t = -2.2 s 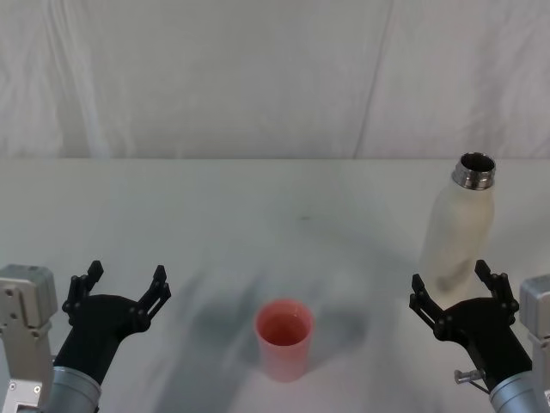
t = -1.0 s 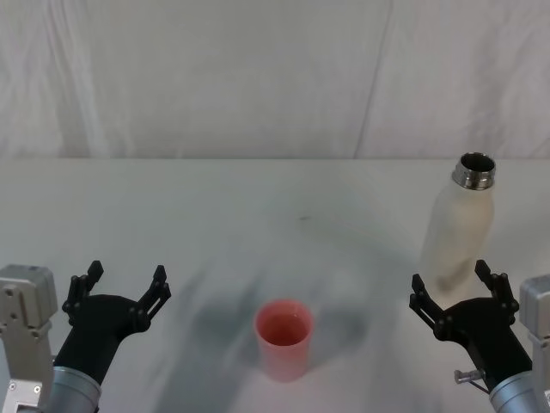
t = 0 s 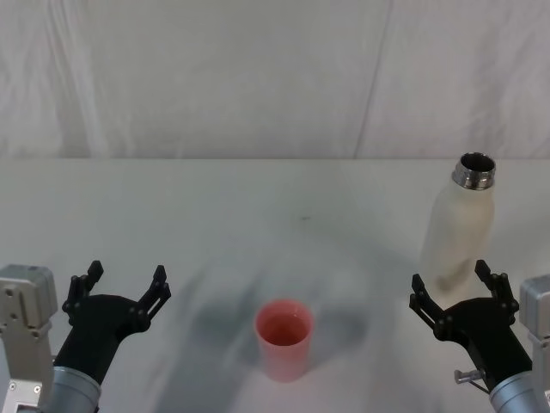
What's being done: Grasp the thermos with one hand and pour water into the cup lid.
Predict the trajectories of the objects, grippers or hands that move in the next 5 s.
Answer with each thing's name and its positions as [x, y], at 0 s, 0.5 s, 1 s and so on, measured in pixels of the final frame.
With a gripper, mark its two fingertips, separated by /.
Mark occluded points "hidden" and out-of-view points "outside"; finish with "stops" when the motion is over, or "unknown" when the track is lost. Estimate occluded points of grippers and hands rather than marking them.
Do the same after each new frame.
robot's right gripper: [412, 272]/[471, 260] [412, 272]/[471, 260] [412, 272]/[471, 260] [412, 272]/[471, 260] [412, 274]/[471, 261] [427, 268]/[483, 258] [425, 266]/[479, 257] [424, 268]/[476, 260] [425, 262]/[477, 256] [422, 257]/[473, 251] [414, 251]/[465, 243]

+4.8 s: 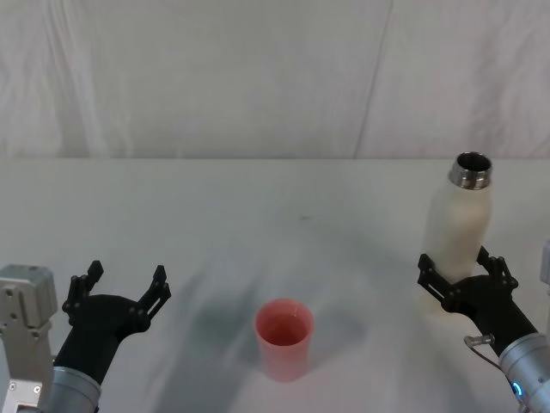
white thermos bottle: [455, 236] [449, 234] [451, 233] [453, 232] [455, 231] [455, 231] [455, 231] [455, 227] [459, 217] [461, 219] [457, 230]
robot's right gripper: [418, 253]/[469, 246] [412, 252]/[463, 244] [412, 253]/[463, 245] [411, 252]/[462, 245] [413, 250]/[464, 243] [413, 250]/[463, 243] [414, 250]/[462, 244] [412, 245]/[462, 237] [415, 237]/[467, 225] [422, 240]/[477, 221] [423, 249]/[478, 225]

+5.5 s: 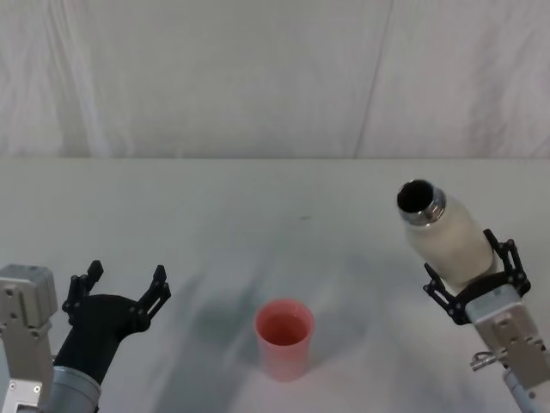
white thermos bottle: [454, 242] [437, 257] [420, 273] [414, 281] [405, 279] [396, 275] [391, 272] [386, 269] [384, 268] stops
robot's right gripper: [424, 259]/[478, 230] [419, 268]/[469, 233] [408, 281]/[451, 242] [404, 284]/[439, 246] [397, 281]/[427, 242] [389, 277]/[416, 239] [386, 273]/[410, 234] [381, 269]/[404, 231] [380, 269]/[401, 230] stops

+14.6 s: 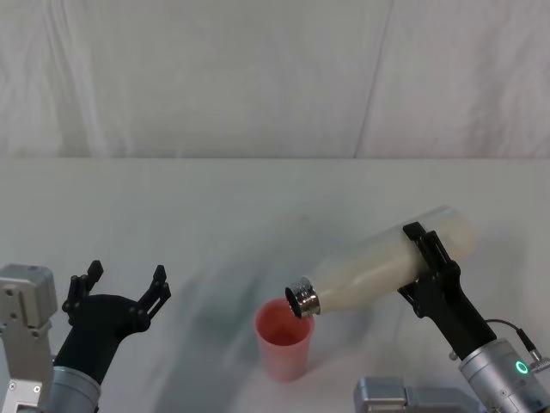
white thermos bottle: [386, 262] [386, 262] [386, 262] [385, 260] [396, 250] [429, 237] [473, 233] [495, 230] [488, 227] [481, 225] [477, 223]
robot's right gripper: [384, 261]/[399, 225] [384, 260]/[399, 224] [383, 261]/[400, 224] [381, 263]/[402, 224] [382, 260]/[419, 218] [407, 257]/[455, 219] [439, 252]/[494, 225] [461, 251]/[517, 236] [456, 254]/[508, 245] [443, 244]/[492, 238] [420, 243]/[467, 234]

